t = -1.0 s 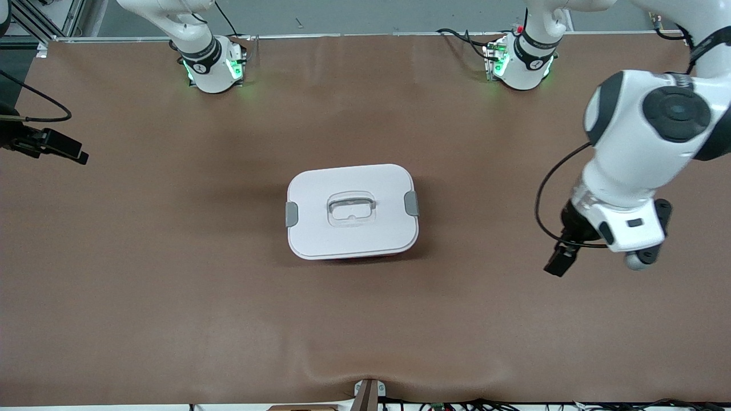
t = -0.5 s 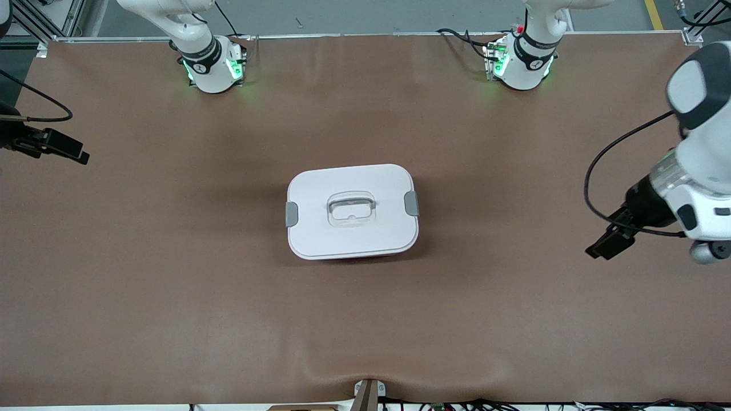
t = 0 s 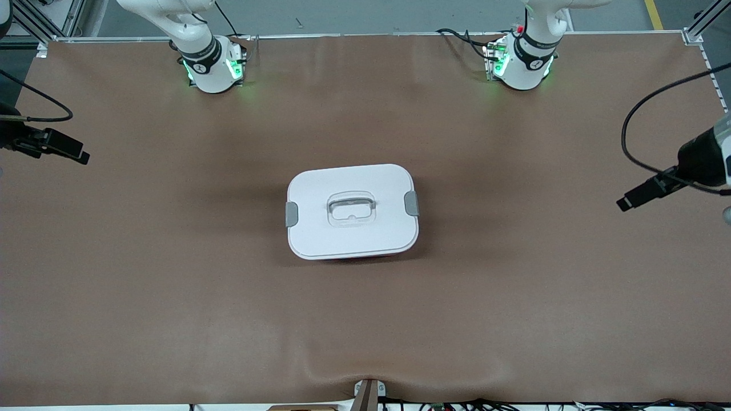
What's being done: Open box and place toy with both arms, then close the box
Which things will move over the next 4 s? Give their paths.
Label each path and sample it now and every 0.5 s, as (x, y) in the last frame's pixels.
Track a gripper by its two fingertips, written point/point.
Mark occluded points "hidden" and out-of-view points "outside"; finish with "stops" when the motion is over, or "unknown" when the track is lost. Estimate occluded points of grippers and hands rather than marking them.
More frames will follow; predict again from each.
robot's left gripper: (622, 206)/(657, 189) (626, 155)/(670, 149) (606, 128)/(657, 125) (643, 123)/(693, 117) (635, 126)/(686, 121) (629, 129)/(677, 125) stops

